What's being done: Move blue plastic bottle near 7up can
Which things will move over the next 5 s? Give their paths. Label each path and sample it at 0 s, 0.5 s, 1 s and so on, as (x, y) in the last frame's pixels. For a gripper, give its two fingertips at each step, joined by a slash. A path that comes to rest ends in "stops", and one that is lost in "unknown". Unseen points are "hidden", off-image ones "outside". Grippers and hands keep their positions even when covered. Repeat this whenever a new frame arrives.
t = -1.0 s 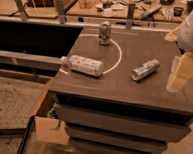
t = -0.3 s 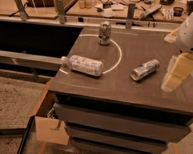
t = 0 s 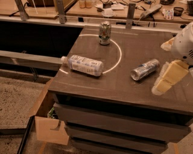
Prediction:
blue-labelled plastic bottle: (84, 65) (84, 65) (84, 65) (84, 65) (84, 65) (84, 65) (84, 65) (84, 65) (84, 65) (95, 58) (102, 55)
robot gripper: (156, 92)/(162, 46) (136, 92)/(148, 50) (128, 90)/(144, 49) (124, 88)/(142, 48) (115, 84)/(136, 49) (106, 81)/(127, 50) (98, 80)/(117, 53) (90, 79)/(106, 55) (88, 73)/(96, 60) (97, 66)/(105, 54) (103, 63)/(112, 53)

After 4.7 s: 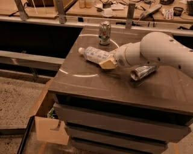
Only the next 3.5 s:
blue-labelled plastic bottle: (98, 56) (104, 55) (109, 53) (114, 52) (115, 53) stops
robot gripper: (100, 64)/(109, 52) (105, 63)/(114, 53) (110, 62)/(119, 54) (112, 62)/(123, 54) (109, 64)/(126, 53) (111, 63)/(132, 49) (128, 57)/(151, 43) (143, 52)/(166, 39)

